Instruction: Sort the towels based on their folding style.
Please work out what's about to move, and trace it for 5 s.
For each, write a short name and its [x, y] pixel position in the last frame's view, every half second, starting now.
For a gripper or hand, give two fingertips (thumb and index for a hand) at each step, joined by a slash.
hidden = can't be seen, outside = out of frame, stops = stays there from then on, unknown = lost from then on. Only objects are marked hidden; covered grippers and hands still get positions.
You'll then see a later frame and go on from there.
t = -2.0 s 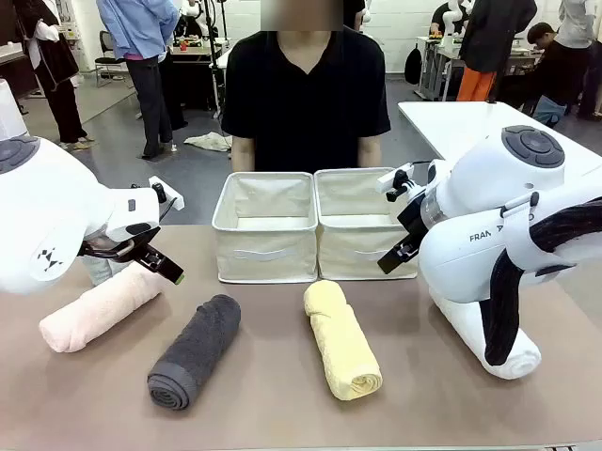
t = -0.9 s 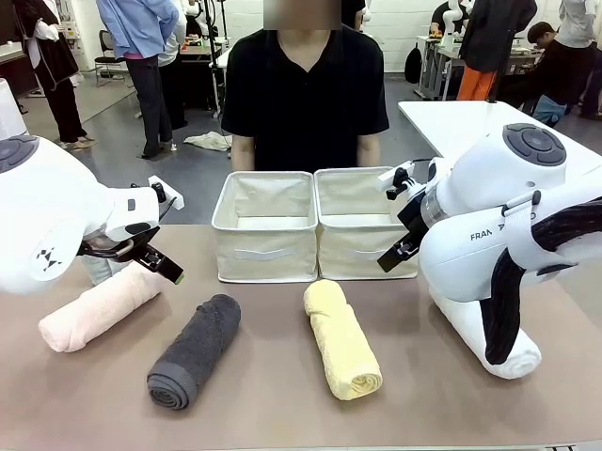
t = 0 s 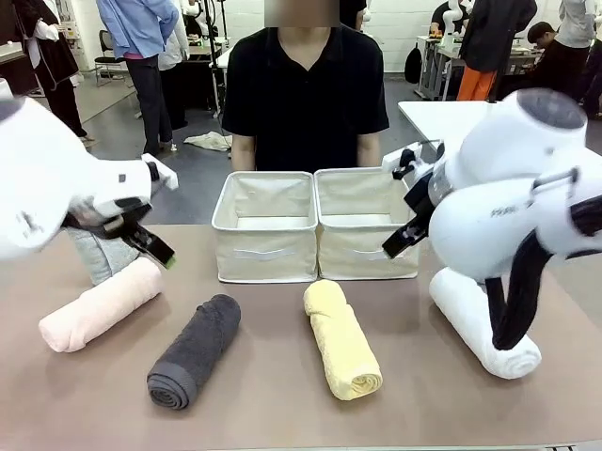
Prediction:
hand on the right: outside outside outside outside outside outside outside outside outside [342, 167]/[346, 177] [421, 228]/[450, 246]
robot's left gripper: [172, 270]/[141, 250] [134, 197]/[99, 171] [112, 163]/[74, 130] [117, 169]/[80, 137] [96, 156]/[73, 130] [12, 128]/[37, 123] outside outside outside stops
robot's right gripper: [420, 237]/[387, 258] [472, 172]/[426, 195] [506, 117]/[450, 141] [505, 118]/[450, 143] [516, 105]/[501, 108] [581, 106]/outside outside outside outside outside outside

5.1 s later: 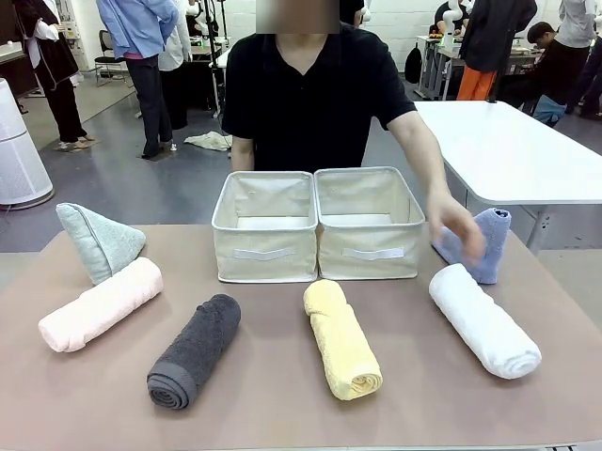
white rolled towel: [484, 322] [484, 322] [489, 295] [416, 225] [359, 176] [361, 206] stops
hand on the right: [436, 241]/[470, 260] [462, 317]/[517, 322] [458, 286]/[516, 285] [401, 213]/[421, 226] [354, 164]/[344, 187] [344, 199]/[340, 221] [329, 197]/[342, 222] [344, 175]/[349, 195] [353, 115]/[352, 124] [339, 123]/[339, 131] [330, 128]/[332, 135]
robot's left gripper: outside outside [22, 172]/[10, 156] [83, 214]/[59, 202] [85, 201]/[57, 190] [86, 202]/[58, 192] [81, 216]/[46, 205] [90, 227]/[54, 219] [76, 227]/[70, 225] [69, 231]/[67, 231] [69, 231]/[63, 230]

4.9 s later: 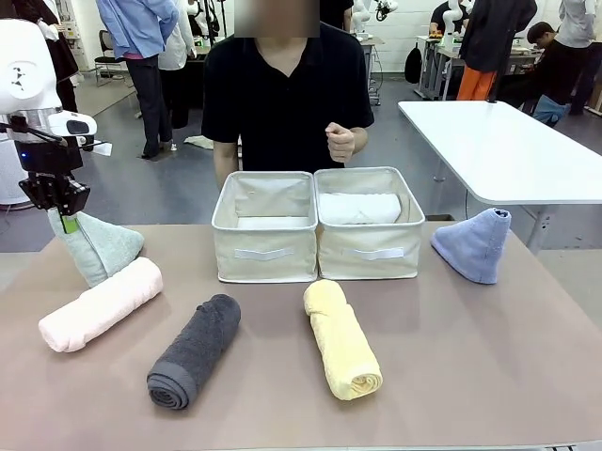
dark gray rolled towel: [194, 351] [194, 351] [194, 351] [194, 351] [194, 351] [194, 351] [194, 351] [188, 316] [256, 172] [306, 161] [351, 184]
mint triangle-folded towel: [97, 245] [79, 217] [55, 195] [59, 198] [76, 199] [22, 218] [1, 228] [2, 227] [11, 221] [63, 185] [125, 140]
hand on the right: [327, 129]/[329, 136] [341, 128]/[343, 134] [341, 128]/[343, 135] [307, 153]/[309, 162] [249, 226]/[252, 242] [201, 292]/[213, 323] [187, 317]/[209, 363] [191, 278]/[212, 334] [269, 155]/[259, 201] [315, 147]/[301, 183] [352, 167]/[342, 193]
robot's left gripper: [69, 233]/[63, 232] [53, 194]/[48, 192] outside [0, 169]/outside [35, 151]/[33, 146] outside outside outside outside outside [61, 81]/[63, 76]

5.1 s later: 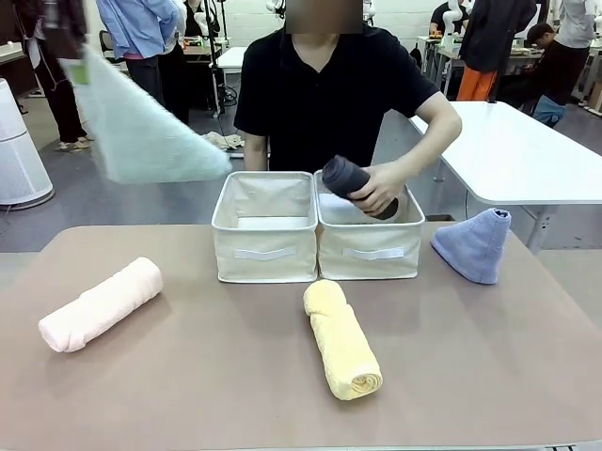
dark gray rolled towel: [360, 188] [362, 214] [362, 223] stops
mint triangle-folded towel: [137, 132] [232, 160] [247, 179] [254, 188] [254, 196] [254, 204] [252, 212] [249, 219] stops
hand on the right: [359, 171]/[350, 195] [354, 200]/[349, 225] [335, 209]/[350, 231] [329, 213]/[351, 232] [342, 196]/[356, 211] [355, 179]/[360, 191] [382, 180]/[385, 189] [412, 195]/[417, 206] outside outside outside
robot's left gripper: [92, 82]/[94, 77] [191, 116]/[193, 112] [210, 141]/[211, 137] [220, 153]/[221, 149] [219, 158]/[220, 154] [231, 167]/[232, 163] [226, 187]/[227, 183] [232, 203]/[234, 199] [232, 208]/[237, 199] [230, 208]/[238, 188] [226, 208]/[236, 186]

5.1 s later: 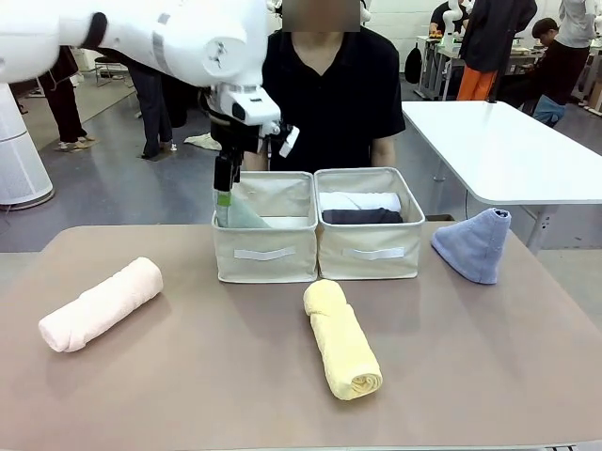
pink rolled towel: [101, 304] [101, 304] [101, 304] [102, 296] [103, 283] [104, 270] [248, 183] [348, 159] [369, 211] [367, 228] hidden
hand on the left: outside [278, 169]/[277, 179] [246, 156]/[243, 168] [204, 173]/[190, 181] [171, 217]/[138, 216] [137, 260]/[87, 250] [254, 179]/[242, 180] [341, 155]/[353, 164] [362, 202]/[373, 214] [355, 220]/[365, 230] [354, 224]/[363, 233]
robot's left gripper: [225, 207]/[235, 185] [143, 124]/[152, 111] [35, 132]/[44, 113] [21, 154]/[36, 130] [15, 157]/[33, 133] [15, 156]/[33, 132] [15, 156]/[33, 132] [1, 154]/[25, 131] [10, 133]/[32, 115] [11, 134]/[35, 117] [13, 136]/[36, 119]

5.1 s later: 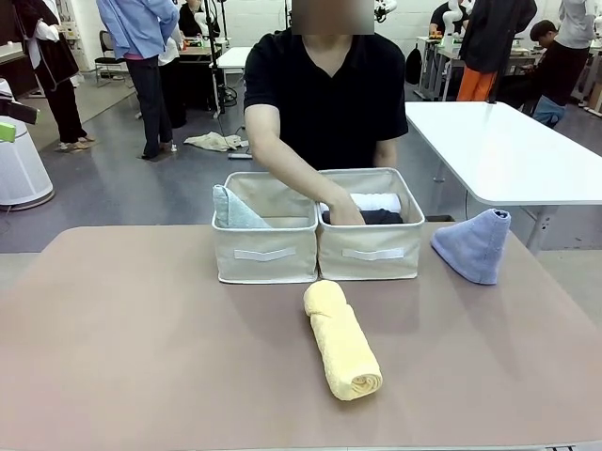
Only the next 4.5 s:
hand on the left: [354, 225]/[363, 234] [352, 223]/[361, 233] [344, 199]/[352, 210] [316, 151]/[320, 162] [252, 139]/[249, 146] [237, 139]/[233, 146] [243, 140]/[240, 147] [262, 147]/[258, 155] [295, 184]/[287, 196] [327, 222]/[316, 238]
robot's right gripper: outside outside [555, 160]/[542, 164] [528, 159]/[494, 171] [526, 159]/[492, 169] [529, 174]/[488, 181] [517, 195]/[474, 197] [520, 213]/[478, 214] [519, 231]/[482, 232] [502, 236]/[497, 236]

